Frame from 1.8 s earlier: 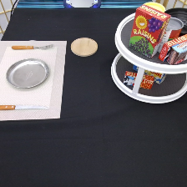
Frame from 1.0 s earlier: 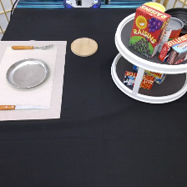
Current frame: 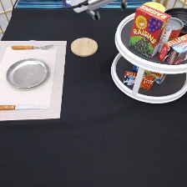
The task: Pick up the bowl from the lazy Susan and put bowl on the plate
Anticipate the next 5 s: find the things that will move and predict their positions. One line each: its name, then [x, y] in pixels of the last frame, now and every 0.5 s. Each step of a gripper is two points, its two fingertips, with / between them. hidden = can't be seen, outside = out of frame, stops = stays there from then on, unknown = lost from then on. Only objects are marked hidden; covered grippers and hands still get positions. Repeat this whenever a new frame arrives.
black bowl: [180, 21] [180, 21] [180, 21] [178, 19] [175, 18] [167, 16] [162, 16] [161, 16] stops
red raisins box: [149, 32] [149, 32] [149, 32] [153, 33] [159, 35] [173, 38] [180, 38] [181, 38] [181, 38] [182, 38] [183, 38]
green canister with yellow lid: [150, 21] [150, 21] [150, 21] [151, 23] [152, 25] [157, 30] [161, 32] [162, 32] [162, 32] [162, 32] [163, 32]
gripper: [100, 19]/[122, 10] [108, 23]/[130, 14] [110, 34]/[130, 23] [111, 40]/[130, 30] [109, 45]/[128, 35] [110, 53]/[131, 44] [111, 56]/[133, 46] [106, 41]/[130, 30] [103, 29]/[125, 18] [105, 32]/[126, 23] [106, 37]/[126, 28]

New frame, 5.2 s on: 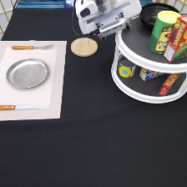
black bowl: [160, 16] [153, 19] [148, 21] [147, 22] [146, 23] [146, 23] [146, 23] [146, 23] [145, 23] stops
green canister with yellow lid: [164, 32] [172, 32] [177, 32] [178, 31] stops
gripper: [106, 38]/[126, 30] [106, 48]/[127, 39] [111, 58]/[134, 49] [111, 55]/[135, 44] [106, 28]/[132, 15] [107, 23]/[132, 11] [110, 31]/[132, 20] [109, 31]/[131, 22] [108, 33]/[130, 26] [117, 23]/[126, 22] [123, 22]/[123, 22]

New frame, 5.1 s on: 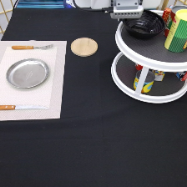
black bowl: [144, 24] [139, 11] [125, 1] [92, 3] [62, 9] [42, 19] [28, 28] [20, 42] [21, 53] [25, 63] [29, 66]
gripper: [123, 21]/[123, 21] outside outside outside outside [25, 4]/[25, 4] [16, 8]/[16, 8] [15, 23]/[15, 23] [16, 36]/[16, 36] [23, 47]/[23, 47] [28, 52]/[28, 52]

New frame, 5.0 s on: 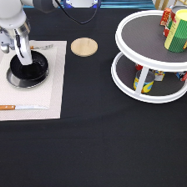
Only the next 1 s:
gripper: [28, 52]/[28, 52] [27, 51]/[27, 53] [22, 34]/[24, 48]

